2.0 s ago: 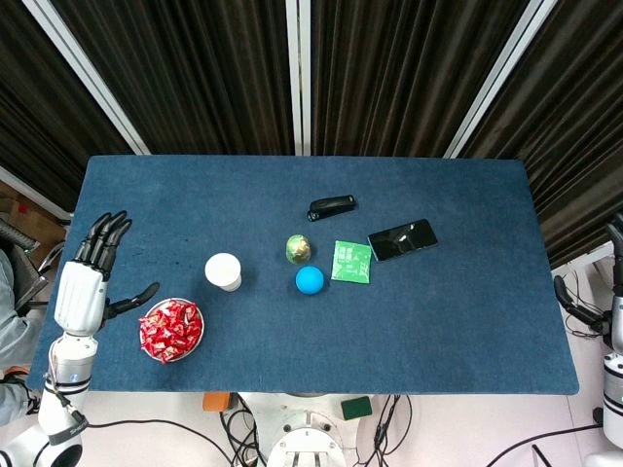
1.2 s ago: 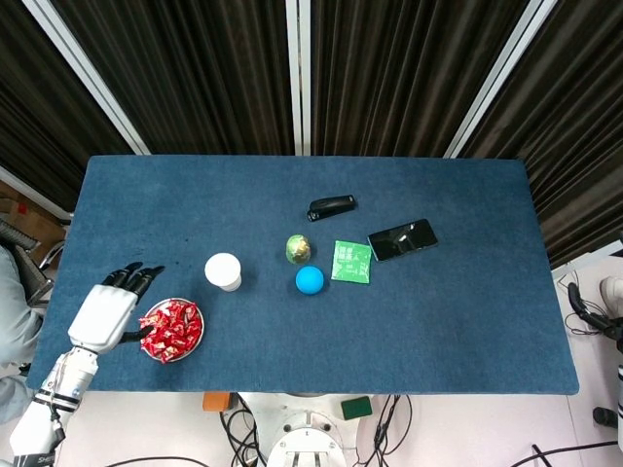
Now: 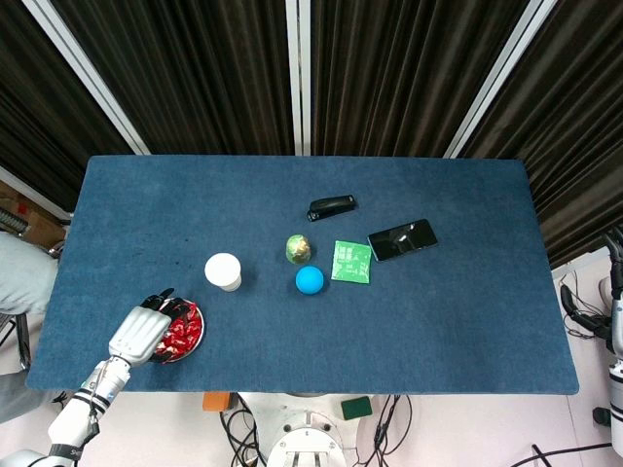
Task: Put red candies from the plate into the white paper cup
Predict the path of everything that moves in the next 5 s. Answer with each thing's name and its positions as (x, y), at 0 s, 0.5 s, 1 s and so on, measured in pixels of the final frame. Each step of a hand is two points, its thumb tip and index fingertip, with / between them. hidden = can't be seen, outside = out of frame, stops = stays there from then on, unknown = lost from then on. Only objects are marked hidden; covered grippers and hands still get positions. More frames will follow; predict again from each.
red wrapped candy: (180, 334) (180, 334) (180, 334) (180, 334) (180, 334) (180, 334) (181, 333) (180, 329) (186, 299) (212, 271) (216, 271)
left robot hand: (169, 355)/(188, 308) (169, 352)/(186, 314) (171, 346)/(185, 317) (171, 343)/(184, 319) (172, 341)/(181, 321) (174, 337)/(180, 323) (176, 337)/(179, 323) (174, 334)/(176, 320) (178, 302)/(178, 292) (204, 275)/(204, 267) (208, 274)/(209, 266)

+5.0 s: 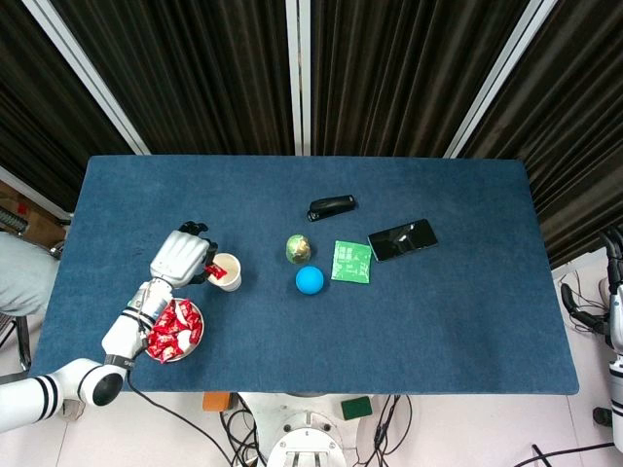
red wrapped candy: (164, 320) (164, 320) (164, 320) (164, 320) (164, 320) (164, 320) (164, 320) (164, 320) (164, 320) (164, 315) (173, 292)
left robot hand: (208, 274)/(209, 266) (210, 267)/(216, 256) (182, 279)/(187, 257) (152, 340)/(155, 306) (166, 335)/(163, 306) (166, 333)/(163, 307) (169, 332)/(164, 310) (170, 328)/(163, 312) (167, 326)/(163, 313) (162, 322)/(162, 309) (170, 299)/(170, 288)

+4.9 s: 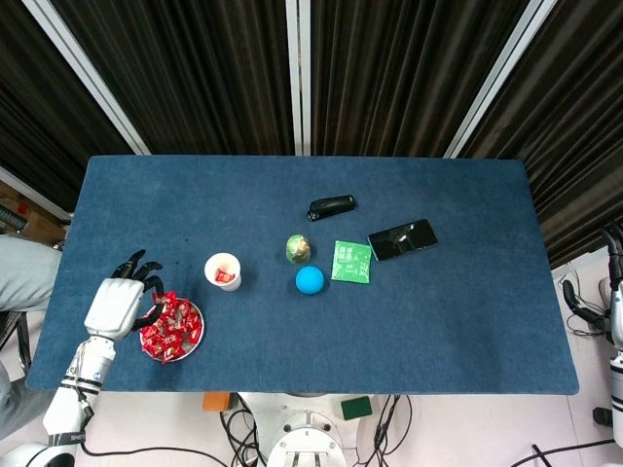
red wrapped candy: (164, 298) (209, 270) (226, 268) stops
red wrapped candy: (170, 340) (170, 340) (170, 340) (170, 340) (170, 340) (170, 340) (171, 339) (171, 339) (170, 338) (166, 306) (177, 277)
left robot hand: (161, 305)/(161, 294) (205, 277)/(206, 267) (222, 272)/(223, 263) (210, 272)/(219, 254) (156, 324)/(161, 304) (171, 339)/(170, 319) (173, 347)/(171, 329) (172, 346)/(170, 331) (168, 345)/(170, 332) (166, 313)/(166, 301) (178, 283)/(177, 272)

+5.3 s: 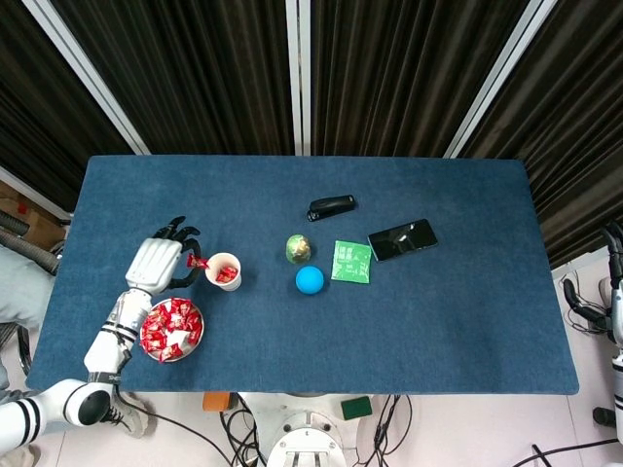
red wrapped candy: (198, 262) (210, 265) (223, 265) stops
red wrapped candy: (177, 305) (177, 305) (177, 305) (177, 305) (177, 305) (177, 305) (177, 305) (176, 307) (176, 308) (177, 302) (176, 289)
left robot hand: (199, 268)/(198, 257) (209, 270)/(211, 259) (212, 273)/(222, 239) (182, 296)/(192, 261) (157, 318)/(168, 286) (165, 321)/(180, 286) (169, 319)/(178, 296) (173, 317)/(177, 300) (174, 314)/(176, 302) (175, 308)/(175, 296) (173, 294)/(173, 283)
right robot hand: (567, 280)/(603, 230) (567, 280)/(603, 230) (566, 280)/(601, 230) (563, 280)/(598, 229) (561, 280)/(595, 228) (560, 282)/(594, 230) (559, 282)/(591, 230) stops

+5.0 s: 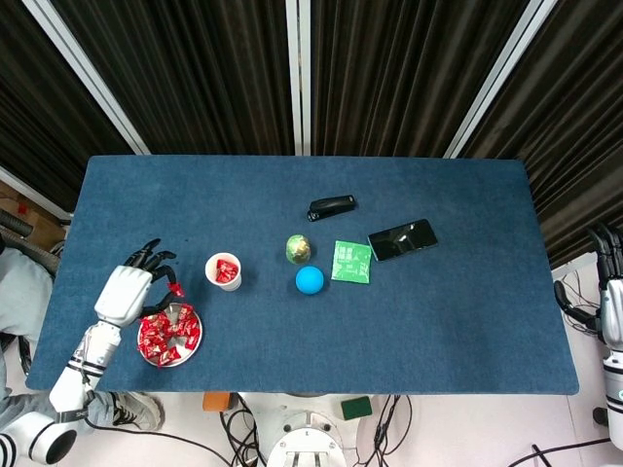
red wrapped candy: (176, 289) (210, 268) (221, 266) stops
red wrapped candy: (158, 340) (158, 340) (158, 340) (158, 340) (158, 340) (158, 339) (159, 337) (159, 336) (160, 335) (162, 325) (177, 286)
left robot hand: (173, 294)/(173, 283) (206, 273)/(207, 261) (215, 269)/(220, 252) (200, 285)/(210, 261) (169, 316)/(178, 294) (150, 340)/(157, 317) (152, 341)/(157, 323) (154, 340)/(157, 326) (157, 340)/(156, 328) (158, 331)/(157, 320) (173, 292)/(173, 283)

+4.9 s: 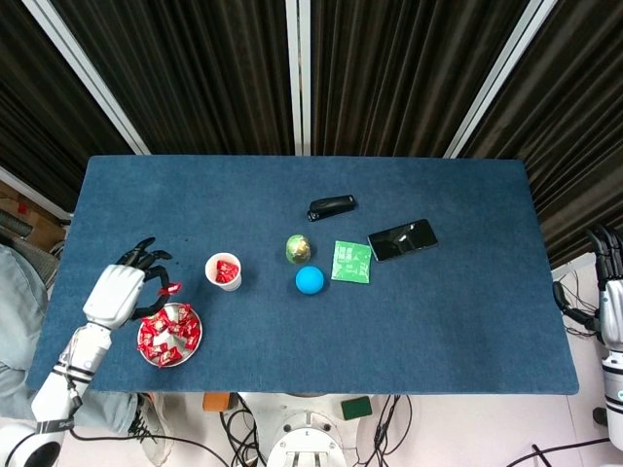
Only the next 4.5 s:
red wrapped candy: (170, 289) (205, 272) (217, 268) (223, 269) stops
left robot hand: (165, 296)/(165, 286) (201, 278)/(201, 269) (213, 274)/(217, 262) (193, 291)/(202, 264) (158, 326)/(164, 301) (156, 335)/(160, 314) (157, 334)/(161, 315) (158, 335)/(164, 316) (161, 337)/(168, 317) (163, 337)/(172, 319)

